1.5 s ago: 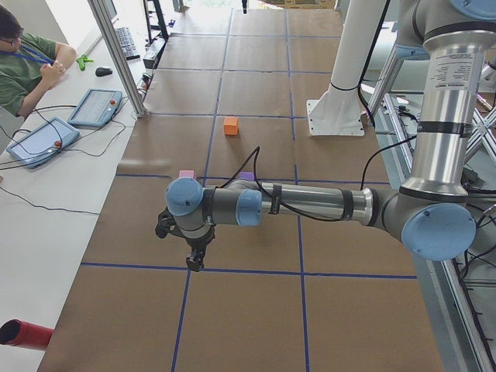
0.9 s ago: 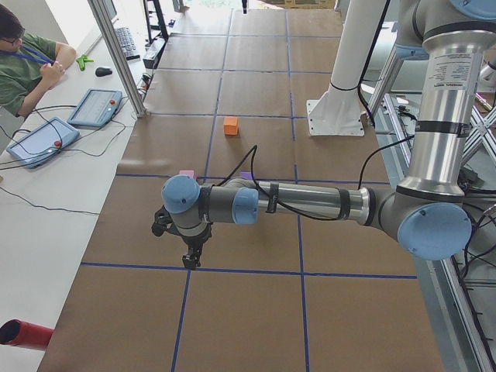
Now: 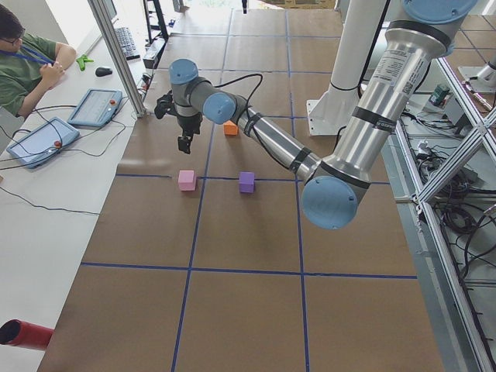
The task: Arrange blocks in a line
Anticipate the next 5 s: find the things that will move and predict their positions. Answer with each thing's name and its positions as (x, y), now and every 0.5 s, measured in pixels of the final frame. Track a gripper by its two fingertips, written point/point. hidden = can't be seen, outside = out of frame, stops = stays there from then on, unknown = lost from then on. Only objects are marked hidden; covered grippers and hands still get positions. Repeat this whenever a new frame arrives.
robot's left gripper: (188, 154)/(197, 136) (211, 131)/(218, 116) (223, 129)/(229, 115) (226, 124)/(229, 111) (226, 123)/(228, 111) (230, 126)/(232, 114) (231, 129)/(232, 117) (232, 131)/(233, 119) (232, 131)/(233, 120) (233, 123)/(234, 116) (230, 126)/(231, 119)

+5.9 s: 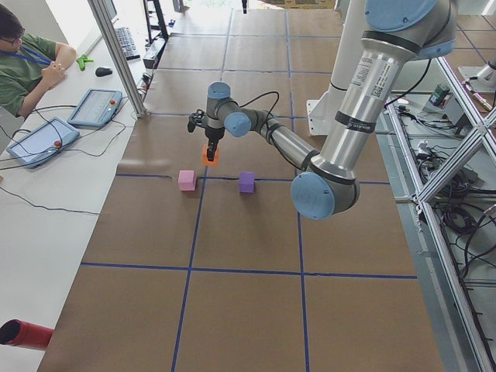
orange block: (210, 155) (215, 163) (219, 170) (219, 175) (219, 181) stops
robot's left gripper: (211, 161)/(213, 153) (218, 168)/(220, 160) (219, 176)/(221, 167) (220, 182)/(221, 174) (220, 185)/(222, 176) (219, 187)/(222, 172) (211, 183)/(215, 167) (191, 185)/(199, 168) (175, 216)/(184, 196) (195, 257)/(204, 231) (208, 272)/(214, 244)

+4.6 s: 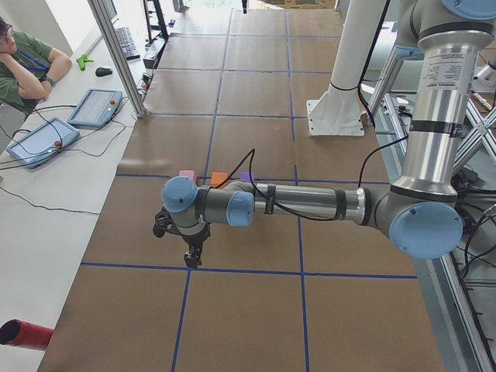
robot's left gripper: (199, 262)/(207, 236) (208, 271)/(215, 244) (213, 277)/(223, 249) (216, 279)/(225, 251) (215, 279)/(224, 251) (215, 279)/(224, 251) (215, 279)/(224, 251) (213, 278)/(220, 250) stops

